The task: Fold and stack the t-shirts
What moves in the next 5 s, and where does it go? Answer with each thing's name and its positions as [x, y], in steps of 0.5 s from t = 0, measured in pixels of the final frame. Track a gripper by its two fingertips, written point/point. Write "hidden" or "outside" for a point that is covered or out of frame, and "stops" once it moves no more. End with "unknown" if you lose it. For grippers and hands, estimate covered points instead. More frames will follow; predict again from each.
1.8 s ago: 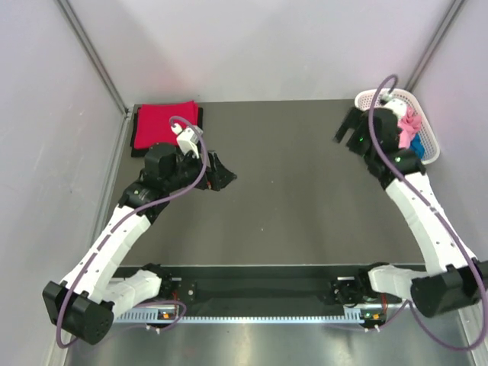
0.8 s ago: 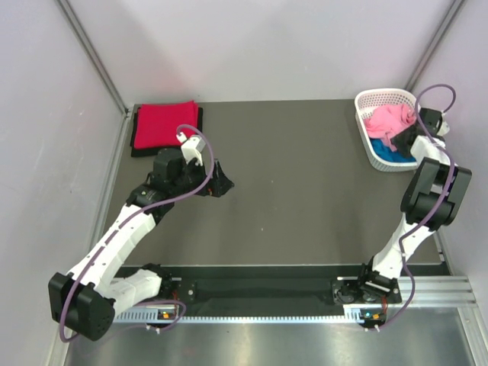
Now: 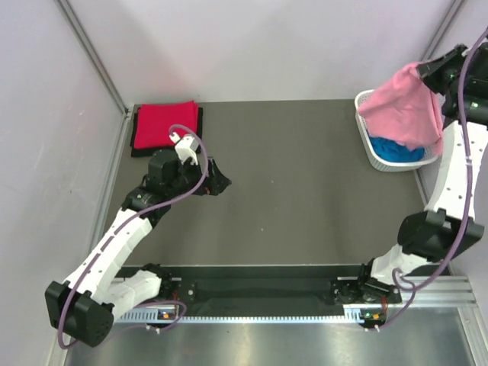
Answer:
pink t-shirt: [403, 109] [307, 202] [298, 210] [299, 210] [310, 183] [320, 145] [310, 170] [299, 207] [294, 204] stops
robot's left gripper: [211, 180]/[230, 181] [201, 182]/[222, 181] [218, 199]/[235, 195] [246, 218]/[263, 215] [263, 215]/[264, 215] [260, 121]/[260, 121] [238, 171]/[238, 171] [231, 164]/[231, 164] [223, 143]/[234, 142] [225, 190]/[236, 189] [229, 195]/[242, 194]
robot's right gripper: [418, 67]/[418, 67] [300, 165]/[304, 166] [328, 191]/[340, 199] [335, 228]/[344, 236] [342, 227]/[342, 228] [377, 125]/[377, 125] [392, 154]/[392, 154] [366, 160]/[366, 160] [343, 140]/[351, 145] [309, 211]/[318, 217] [293, 254]/[302, 261]

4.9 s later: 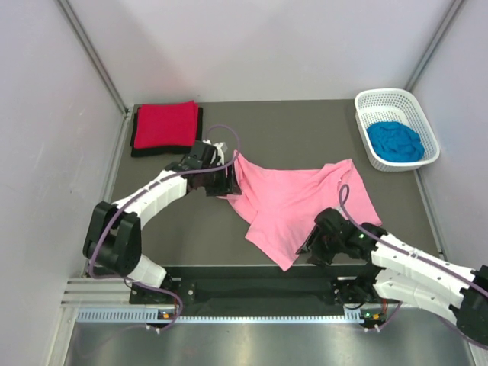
pink t-shirt: [294, 206] [294, 206] [294, 206] [294, 201] [294, 194] [293, 194] [291, 198] stops
robot's left gripper: [228, 195]/[241, 193] [230, 196]/[242, 195] [230, 197]/[242, 195] [229, 198]/[241, 197] [231, 180]/[231, 180] [205, 156]/[205, 156] [200, 168]/[200, 168] [200, 173]/[206, 170] [206, 195]/[211, 191] [205, 200]/[210, 194] [203, 198]/[207, 193]
robot's right gripper: [298, 252]/[306, 259] [285, 261]/[294, 267] [281, 262]/[288, 267] [285, 258]/[285, 258] [307, 208]/[307, 208] [361, 180]/[361, 180] [357, 191]/[357, 191] [343, 178]/[343, 178] [331, 179]/[331, 179] stops

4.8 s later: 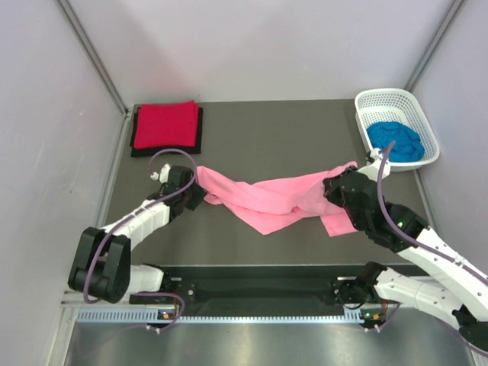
pink t-shirt: [291, 198] [291, 198] [291, 198] [291, 198] [292, 198] [300, 190] [302, 191] [300, 195] stops
robot's left gripper: [203, 198]/[207, 192] [204, 195]/[204, 195] [201, 192]/[204, 189] [201, 195]/[204, 192] [200, 194]/[200, 194] [164, 94]/[164, 94] [215, 190]/[219, 187] [224, 196]/[230, 189] [228, 197]/[234, 190] [230, 193]/[233, 189] [231, 191]/[232, 190]
robot's right gripper: [327, 179]/[327, 179] [327, 179]/[327, 179] [326, 180]/[326, 180] [326, 179]/[326, 179] [325, 179]/[325, 179] [368, 100]/[368, 100] [347, 152]/[347, 152] [345, 157]/[345, 157] stops

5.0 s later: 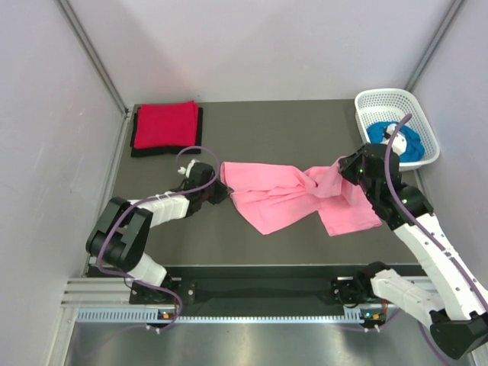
pink t-shirt: [300, 195] [300, 195] [299, 195] [291, 207] [282, 228] [259, 222] [249, 160] [249, 137] [268, 223] [256, 223] [253, 213]
robot's left gripper: [232, 191]/[232, 190] [232, 178]/[232, 178] [226, 177]/[226, 177] [138, 84]/[138, 84] [81, 136]/[81, 136] [162, 112]/[162, 112] [149, 85]/[149, 85] [109, 106]/[109, 106] [91, 117]/[91, 117] [166, 140]/[166, 140] [167, 146]/[167, 146]
robot's right gripper: [343, 160]/[343, 160] [342, 160]/[342, 160] [341, 162]/[341, 162] [387, 95]/[387, 95] outside [356, 93]/[356, 93] [347, 45]/[347, 45] [399, 93]/[399, 93] [458, 128]/[458, 128] [317, 112]/[317, 112] [288, 120]/[288, 120]

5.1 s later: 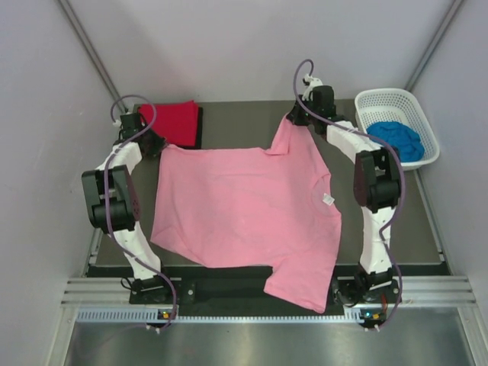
pink t-shirt: [252, 211] [252, 211] [252, 212] [252, 219] [253, 221] stops
robot's left gripper: [168, 144]/[168, 144] [167, 145]/[167, 145] [162, 153]/[162, 153] [158, 162]/[158, 162] [156, 169]/[156, 169] [157, 186]/[157, 186] [154, 193]/[157, 191] [165, 176]/[169, 171] [173, 183]/[177, 179] stops
robot's right gripper: [288, 117]/[288, 117] [300, 119]/[300, 119] [309, 132]/[309, 132] [315, 162]/[315, 162] [319, 175]/[319, 175] [320, 201]/[320, 201] [322, 205]/[322, 205] [324, 196]/[332, 199] [320, 179]/[327, 181] [322, 177]/[326, 178] [329, 178]/[329, 178]

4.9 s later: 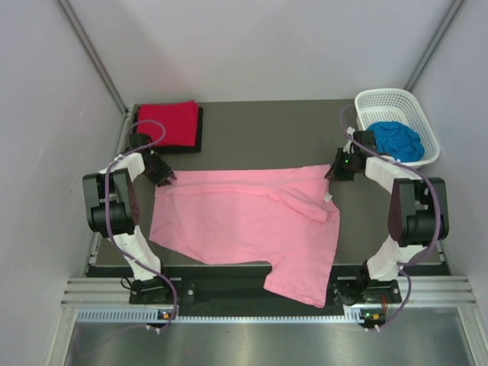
robot's left gripper: [170, 183]/[175, 178] [169, 182]/[174, 178] [176, 172]/[182, 168] [252, 185]/[259, 183] [257, 183]/[264, 180] [214, 174]/[220, 170] [209, 179]/[214, 175] [206, 183]/[212, 179] [205, 182]/[210, 179] [203, 181]/[209, 178] [200, 181]/[206, 178]
robot's right gripper: [327, 177]/[327, 177] [333, 188]/[333, 188] [334, 182]/[339, 184] [322, 208]/[333, 213] [312, 214]/[327, 219] [304, 214]/[319, 218] [301, 212]/[315, 215] [307, 207]/[307, 207] [309, 209]/[309, 209] [313, 221]/[313, 221] [313, 216]/[313, 216]

